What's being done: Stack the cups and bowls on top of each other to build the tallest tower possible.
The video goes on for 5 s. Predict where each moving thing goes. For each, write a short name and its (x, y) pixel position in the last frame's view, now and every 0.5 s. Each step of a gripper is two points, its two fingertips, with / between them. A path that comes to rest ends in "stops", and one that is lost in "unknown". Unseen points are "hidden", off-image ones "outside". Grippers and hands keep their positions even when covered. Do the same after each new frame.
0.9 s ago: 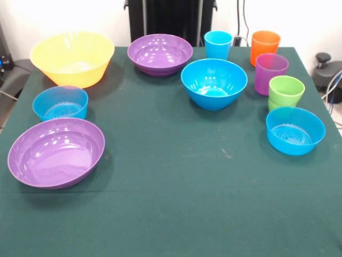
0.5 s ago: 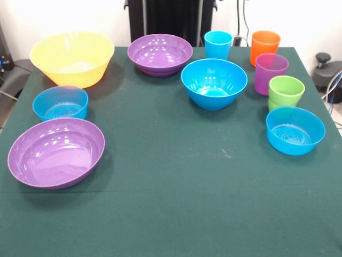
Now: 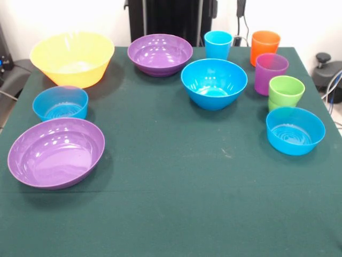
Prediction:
gripper: (239, 15)/(219, 15) (229, 29)/(210, 30) (219, 41)/(201, 42) (213, 52)/(195, 53) (201, 56)/(182, 56) (190, 58)/(170, 57) (172, 64)/(152, 63) (145, 61)/(125, 59) (115, 67)/(93, 65) (107, 82)/(85, 81) (107, 95)/(86, 94)

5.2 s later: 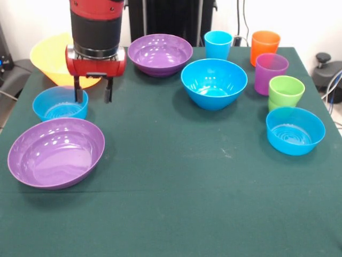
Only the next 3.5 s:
gripper: (105, 101)/(85, 100) (103, 109)/(83, 109) (106, 107)/(86, 107) (100, 102)/(80, 102) (67, 93)/(46, 91) (48, 75)/(28, 74) (70, 80)/(50, 80) (85, 88)/(65, 89)

